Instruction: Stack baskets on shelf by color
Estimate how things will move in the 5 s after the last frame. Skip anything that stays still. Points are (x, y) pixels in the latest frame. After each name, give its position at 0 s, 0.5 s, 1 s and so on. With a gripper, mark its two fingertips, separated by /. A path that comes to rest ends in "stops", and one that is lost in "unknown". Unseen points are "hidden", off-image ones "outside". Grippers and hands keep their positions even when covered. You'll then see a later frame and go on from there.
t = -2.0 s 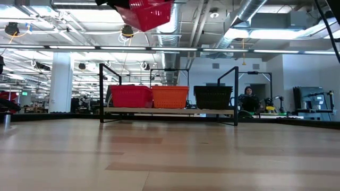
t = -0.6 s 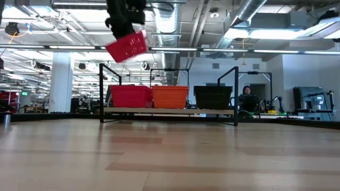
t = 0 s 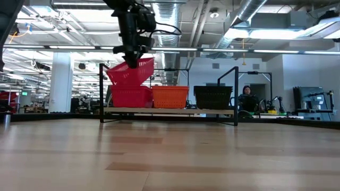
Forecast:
pink plastic basket: (131, 73) (131, 73) (131, 77) (131, 86) (131, 90) (132, 89) (132, 89) (132, 90) (131, 92) stops
left gripper: (133, 68)/(135, 66) (133, 68)/(135, 66) (129, 73)/(131, 72) (131, 83)/(133, 82) (132, 86)/(134, 85) (137, 80)/(139, 78) (144, 73)/(146, 72) (143, 71)/(145, 70) (133, 73)/(135, 72) (122, 76)/(124, 75) (124, 83)/(126, 81)

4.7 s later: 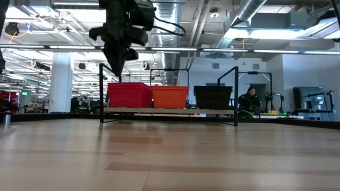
orange plastic basket: hidden hidden hidden hidden hidden hidden hidden hidden hidden (148, 105) (154, 89)
left gripper: (118, 77)/(120, 76) (128, 86)/(130, 85) (122, 80)/(124, 79) (75, 38)/(78, 37) (40, 12)/(43, 11) outside outside outside outside (143, 99)/(141, 98) (148, 79)/(146, 78)

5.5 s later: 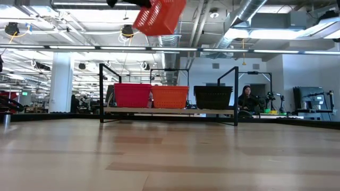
orange plastic basket: (160, 13) (151, 7) (152, 5) (152, 3) (160, 1) (164, 1) (164, 2) (164, 2) (165, 2) (167, 4) (172, 13)
right gripper: outside (175, 15)/(178, 17) outside outside outside outside outside outside outside outside (184, 7)/(186, 7)

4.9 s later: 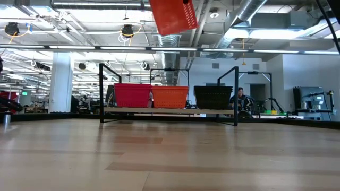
orange plastic basket: (173, 11) (170, 24) (167, 39) (167, 52) (167, 60) (172, 62) (164, 48) (170, 36) (167, 53) (167, 70) (164, 67)
right gripper: (184, 4)/(186, 4) (181, 22)/(183, 22) (177, 41)/(180, 41) (177, 52)/(179, 52) (176, 60)/(178, 60) (181, 62)/(183, 63) (173, 48)/(175, 48) (176, 33)/(178, 33) (177, 50)/(179, 50) (177, 69)/(180, 69) (176, 69)/(178, 69)

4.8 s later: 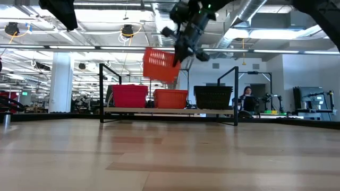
orange plastic basket: (161, 65) (167, 70) (170, 74) (173, 77) (171, 86) (171, 92) (171, 95) stops
right gripper: (173, 67)/(175, 67) (179, 72)/(181, 72) (180, 77)/(182, 77) (181, 82)/(183, 82) (178, 79)/(186, 81) (174, 65)/(181, 68) (171, 51)/(175, 54) (183, 67)/(185, 68) (205, 77)/(207, 77) (206, 85)/(209, 85) (200, 89)/(202, 89)

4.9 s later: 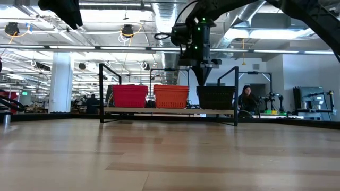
black plastic basket: (216, 98) (213, 97) (211, 97) stops
left gripper: (75, 30)/(82, 25) (75, 30)/(82, 25) (75, 30)/(82, 25) (75, 30)/(82, 25) (75, 30)/(82, 25) (75, 30)/(82, 25) (75, 30)/(82, 25) (75, 30)/(82, 25) (76, 30)/(84, 26) (112, 42)/(116, 40) (130, 61)/(132, 60)
right gripper: (200, 88)/(203, 88) (197, 96)/(199, 96) (199, 92)/(201, 92) (201, 88)/(203, 88) (172, 83)/(175, 84) (163, 88)/(166, 89) (155, 85)/(158, 86) (139, 48)/(140, 50) (133, 70)/(135, 72) (144, 34)/(147, 36) outside

